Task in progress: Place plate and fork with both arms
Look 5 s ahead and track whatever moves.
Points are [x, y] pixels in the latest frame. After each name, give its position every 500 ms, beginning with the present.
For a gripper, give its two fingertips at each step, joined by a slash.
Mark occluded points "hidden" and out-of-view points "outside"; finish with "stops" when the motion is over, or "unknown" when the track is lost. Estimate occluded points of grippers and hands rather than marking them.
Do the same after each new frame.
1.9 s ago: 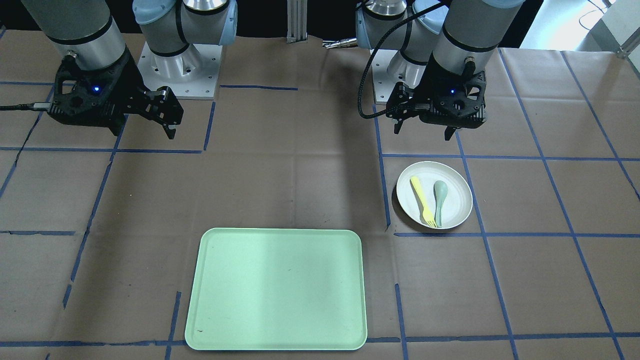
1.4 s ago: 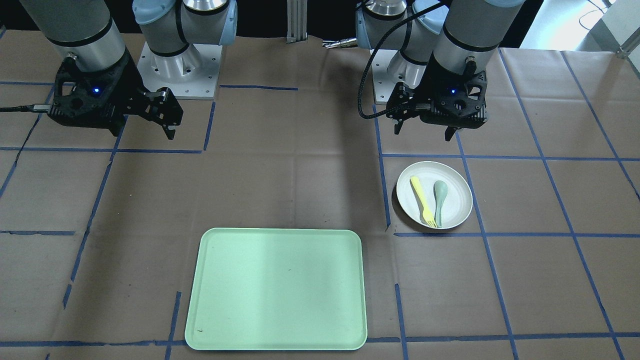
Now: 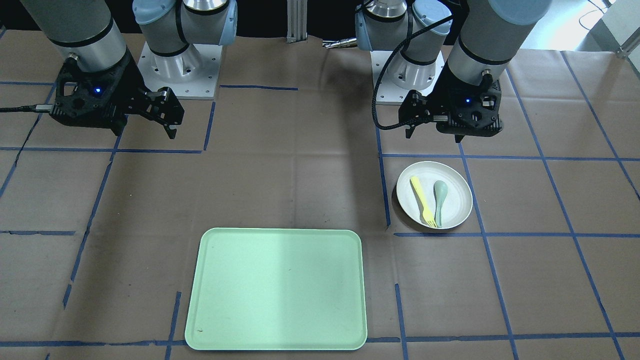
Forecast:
white round plate: [434, 195] [434, 195] [434, 195] [434, 195] [434, 195] [434, 195] [434, 195] [434, 196] [432, 203] [431, 205] [384, 233]
yellow plastic fork: [423, 202] [423, 202] [423, 202] [423, 202] [423, 202] [423, 202] [423, 202] [423, 203] [425, 212] [426, 214] [379, 241]
grey-green spoon: [440, 201] [440, 201] [440, 201] [440, 201] [440, 201] [440, 201] [440, 201] [440, 202] [436, 207] [432, 208] [387, 237]
robot's left gripper: [451, 142]/[406, 137] [466, 141]/[422, 138] [488, 150]/[450, 145] [497, 169]/[463, 164] [490, 186]/[460, 182] [486, 197]/[461, 194] [477, 199]/[460, 198] [469, 200]/[460, 199] [464, 200]/[462, 200] [463, 203]/[462, 202] [453, 218]/[452, 218]

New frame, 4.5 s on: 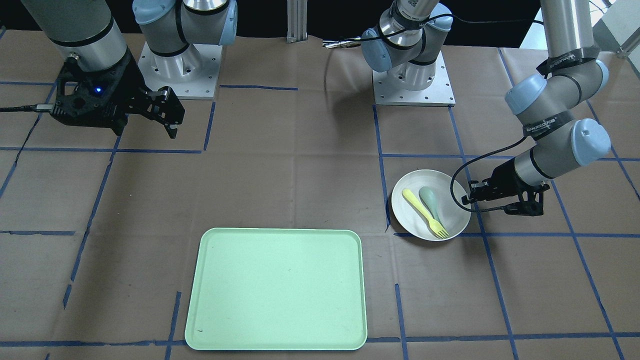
white round plate: [431, 205] [381, 235] [331, 264] [304, 278] [296, 279] [288, 279] stops
yellow plastic fork: [426, 214] [376, 242] [326, 271] [297, 284] [289, 284] [280, 284] stops
grey-green spoon: [432, 208] [384, 238] [336, 269] [310, 283] [302, 284] [294, 284] stops
robot's left gripper: [463, 203]/[462, 203] [451, 220]/[450, 220] [402, 264]/[400, 263] [339, 286]/[338, 285] [327, 285]/[326, 284] [328, 285]/[327, 285] [340, 284]/[320, 277] [383, 241]/[343, 228] [424, 153]/[379, 141] [439, 111]/[395, 100] [442, 115]/[398, 106]
robot's right gripper: [172, 138]/[123, 135] [173, 138]/[123, 135] [173, 138]/[123, 135] [173, 138]/[123, 135] [173, 138]/[123, 135] [173, 138]/[123, 135] [173, 138]/[124, 135] [173, 138]/[124, 135] [171, 140]/[122, 137] [181, 158]/[129, 156] [245, 218]/[195, 217]

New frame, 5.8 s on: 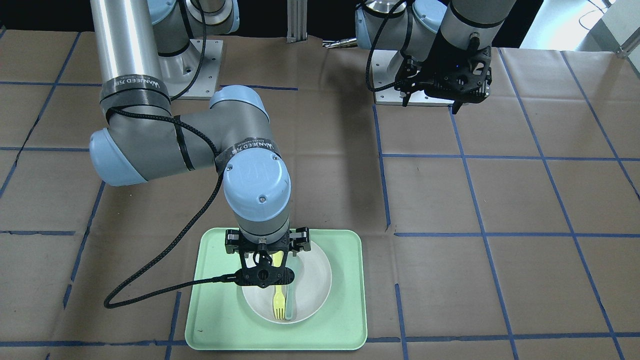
yellow plastic fork: [278, 284] [278, 284] [278, 284] [278, 284] [278, 284] [278, 284] [278, 284] [277, 284] [276, 285] [257, 282] [235, 279]
robot's right gripper: [292, 252]/[249, 253] [290, 261]/[250, 261] [284, 264]/[260, 264] [280, 266]/[266, 266] [282, 273]/[267, 273] [283, 276]/[268, 277] [283, 277]/[269, 277] [279, 277]/[272, 277] [280, 278]/[273, 278] [274, 271]/[266, 271] [243, 267]/[235, 266]

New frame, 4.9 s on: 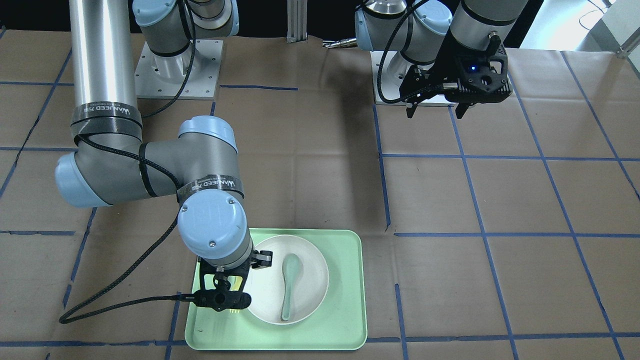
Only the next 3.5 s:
yellow plastic fork: [236, 279] [227, 280] [219, 280] stops
robot's right gripper: [246, 267]/[238, 267] [225, 272]/[217, 272] [224, 273]/[216, 272] [228, 274]/[197, 271] [210, 229]/[166, 227] [176, 150]/[127, 148] [173, 124]/[125, 122] [182, 123]/[134, 122]

